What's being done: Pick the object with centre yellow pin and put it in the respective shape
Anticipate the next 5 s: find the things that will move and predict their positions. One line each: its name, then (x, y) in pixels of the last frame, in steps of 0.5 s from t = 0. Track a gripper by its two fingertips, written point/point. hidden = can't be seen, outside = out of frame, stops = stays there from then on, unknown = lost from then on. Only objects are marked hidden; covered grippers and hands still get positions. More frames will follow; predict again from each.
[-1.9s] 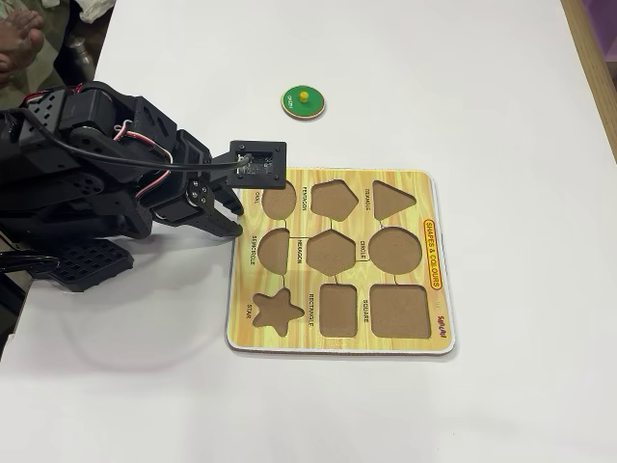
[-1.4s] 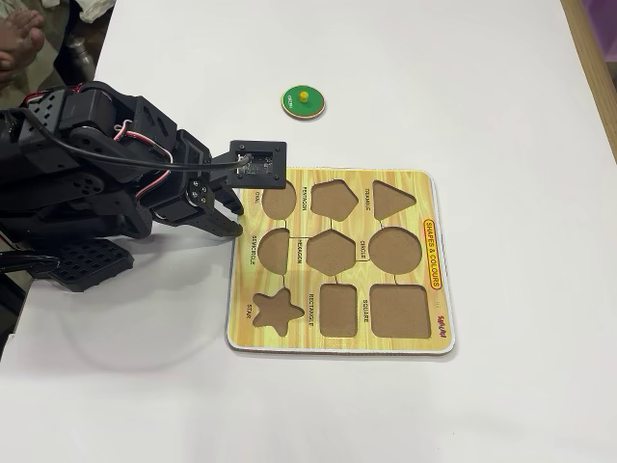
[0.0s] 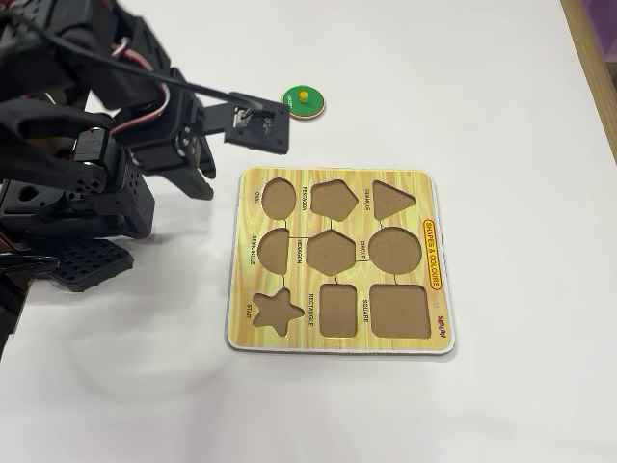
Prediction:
gripper: (212, 184)/(210, 199) (241, 144)/(243, 158) (266, 101)/(272, 112) (281, 97)/(289, 108) (283, 104)/(291, 114) (292, 79)/(301, 88) (295, 78)/(304, 87) (297, 93)/(306, 102) (302, 97)/(311, 105) (299, 98)/(308, 106) (297, 95)/(306, 104)

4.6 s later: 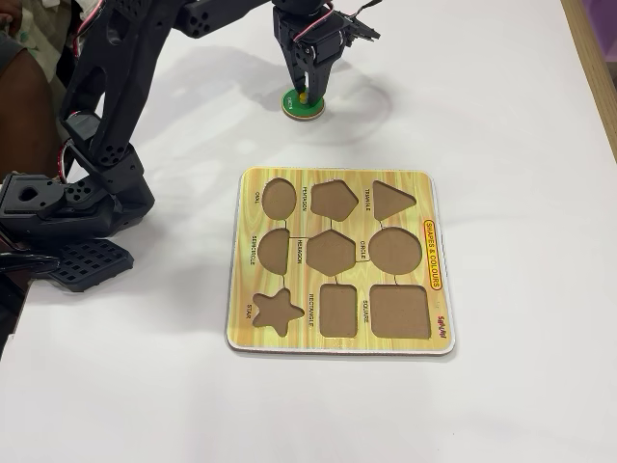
gripper: (299, 97)/(308, 105) (296, 95)/(306, 104) (300, 98)/(309, 107) (292, 110)/(300, 118) (283, 114)/(291, 123) (288, 112)/(296, 120) (293, 109)/(301, 117) (293, 108)/(298, 113) (295, 109)/(296, 111) (297, 108)/(304, 114) (301, 105)/(307, 111)

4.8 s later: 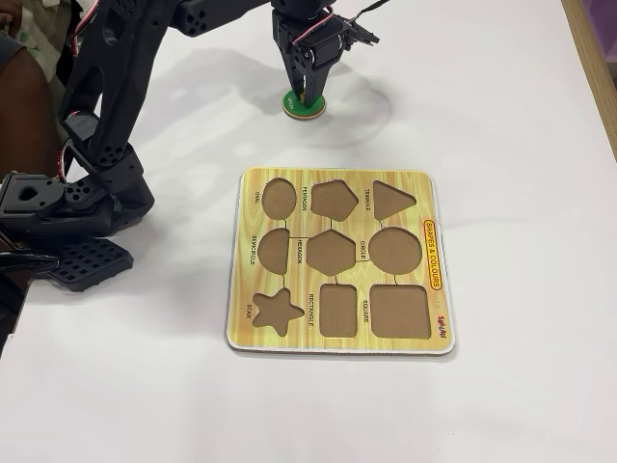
green circle piece with yellow pin: (304, 103) (304, 103) (306, 103) (315, 101) (348, 109) (386, 141) (403, 174) (404, 206) (405, 238) (397, 246) (389, 254)
gripper: (300, 105)/(307, 111) (297, 111)/(300, 114) (292, 111)/(295, 115) (314, 97)/(317, 101) (346, 107)/(349, 111) (386, 141)/(387, 147) (412, 184)/(412, 191) (417, 211)/(416, 218) (403, 229)/(403, 235) (400, 232)/(400, 238) (390, 233)/(391, 239)

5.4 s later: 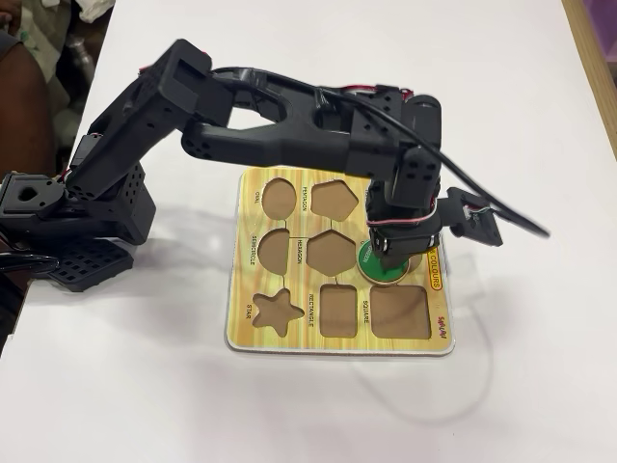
green circle piece with yellow pin: (383, 260) (389, 255) (389, 246) (393, 248) stops
gripper: (381, 251)/(382, 258) (384, 240)/(386, 246) (389, 232)/(391, 238) (398, 232)/(400, 238) (401, 226)/(410, 250) (432, 193)/(443, 218) (393, 169)/(402, 195) (332, 164)/(329, 193) (274, 166)/(269, 194) (247, 173)/(241, 202) (294, 189)/(290, 217)

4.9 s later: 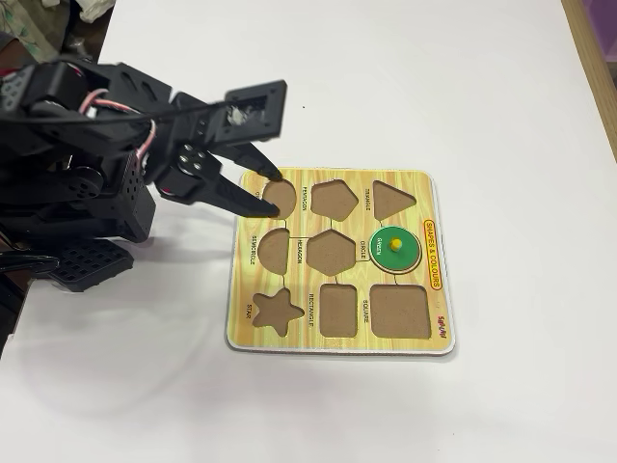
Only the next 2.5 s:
gripper: (287, 182)/(283, 210) (290, 209)/(287, 236) (241, 230)/(236, 254) stops

